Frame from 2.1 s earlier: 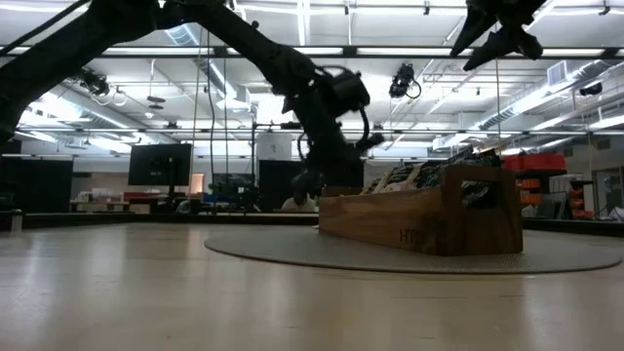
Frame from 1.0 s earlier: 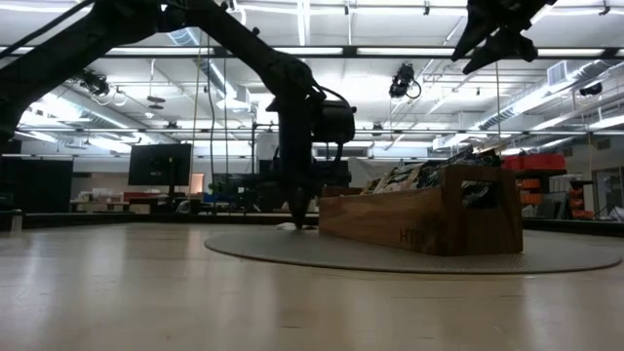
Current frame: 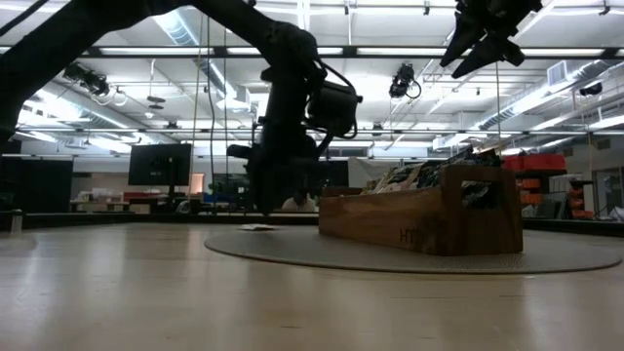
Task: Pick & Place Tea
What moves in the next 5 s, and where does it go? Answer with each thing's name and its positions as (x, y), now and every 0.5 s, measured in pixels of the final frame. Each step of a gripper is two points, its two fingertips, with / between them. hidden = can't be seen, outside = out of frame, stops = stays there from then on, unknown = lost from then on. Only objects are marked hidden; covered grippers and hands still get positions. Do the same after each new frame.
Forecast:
wooden tea caddy: (424, 214) (424, 214) (423, 214) (408, 214) (404, 214) (401, 214) (413, 214) (441, 215) stops
round grey placemat: (413, 249) (413, 249) (413, 249) (394, 246) (389, 246) (385, 245) (404, 246) (445, 250) (448, 250) stops
robot's left gripper: (257, 209)/(261, 211) (260, 205)/(277, 214) (252, 219)/(267, 227) (260, 224)/(265, 226) (256, 214)/(266, 219) (241, 219)/(255, 228) (252, 222)/(264, 229) (264, 212)/(277, 220) (260, 210)/(272, 218) (251, 225)/(261, 232) (264, 231)/(264, 231)
robot's right gripper: (440, 67)/(452, 78) (436, 65)/(446, 77) (436, 64)/(446, 77) (434, 61)/(443, 74) (432, 61)/(442, 75) (432, 59)/(441, 74) (432, 59)/(441, 74) (429, 63)/(438, 78) stops

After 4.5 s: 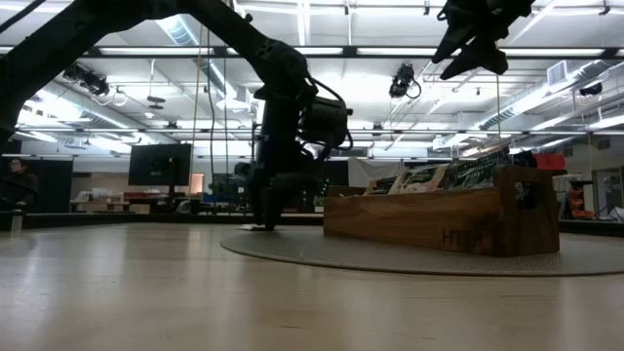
yellow tea packet: (256, 227) (264, 222) (272, 216) (287, 226) (290, 228) (290, 228) (290, 228) (293, 228) (301, 209) (328, 115) (350, 58)
robot's left gripper: (251, 225)/(261, 232) (264, 231)/(264, 231) (278, 203)/(279, 203) (285, 180)/(285, 180) (281, 171)/(284, 170) (287, 198)/(302, 193) (287, 218)/(302, 216) (289, 230)/(296, 231) (295, 224)/(295, 224) (328, 121)/(328, 121) (343, 49)/(343, 49)
robot's right gripper: (432, 64)/(440, 79) (432, 63)/(440, 79) (423, 56)/(431, 72) (415, 58)/(420, 71) (399, 88)/(402, 98) (400, 89)/(403, 100) (405, 92)/(408, 103) (408, 94)/(411, 105) (406, 93)/(410, 105) (392, 80)/(392, 90) (371, 56)/(368, 63)

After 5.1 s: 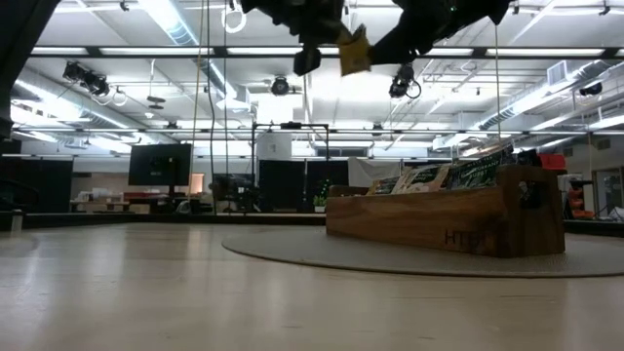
yellow tea packet: (354, 52) (357, 40) (361, 37) hidden hidden hidden (356, 0) (347, 7) (331, 36) (330, 32) (333, 27)
robot's left gripper: (350, 41)/(350, 41) (355, 28)/(355, 28) (348, 37)/(351, 26) (338, 29)/outside (342, 15)/outside (345, 11)/outside outside (345, 6)/(346, 6) (318, 45)/(319, 45) (323, 35)/(323, 36) (326, 32)/(326, 32)
robot's right gripper: (369, 55)/(365, 63) (365, 55)/(363, 57) (372, 52)/(372, 52) outside outside outside (364, 3)/(364, 3) (363, 9)/(363, 14) (356, 6)/(359, 23) (348, 12)/(348, 25) (339, 12)/(338, 22)

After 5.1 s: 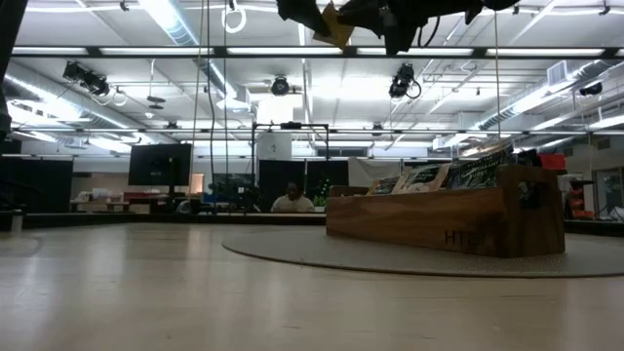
yellow tea packet: (333, 26) (335, 24) (360, 9) (378, 34) (397, 59) (415, 84) (395, 122) (386, 152) (383, 177) (380, 191) (379, 192)
robot's left gripper: (326, 32)/(326, 32) (327, 32)/(327, 33) (334, 21)/(336, 18) outside outside outside outside outside outside outside outside
robot's right gripper: (339, 12)/(338, 20) (339, 13)/(339, 13) (369, 4)/(369, 4) (401, 22)/(401, 22) (416, 28)/(416, 28) (429, 75)/(429, 75) (393, 109)/(393, 109) (397, 145)/(397, 145) (395, 160)/(396, 162) (382, 150)/(393, 168) (288, 48)/(291, 67)

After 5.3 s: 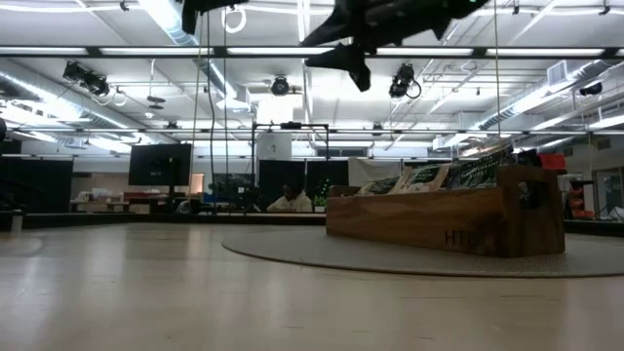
robot's left gripper: outside (241, 64)/(242, 60) (240, 58)/(242, 55) (231, 50)/(231, 45) (222, 63)/(222, 58) (216, 80)/(217, 77) (183, 58)/(183, 53) (167, 65)/(166, 60) (171, 82)/(169, 77) (170, 93)/(168, 89) (170, 93)/(168, 89)
robot's right gripper: (301, 43)/(305, 61) (352, 96)/(356, 108) (345, 86)/(345, 86) (350, 46)/(350, 46) (412, 81)/(412, 81) (447, 93)/(447, 93) (463, 98)/(463, 98) (478, 101)/(478, 101) (486, 112)/(486, 112) (481, 119)/(481, 119) (481, 119)/(479, 121)

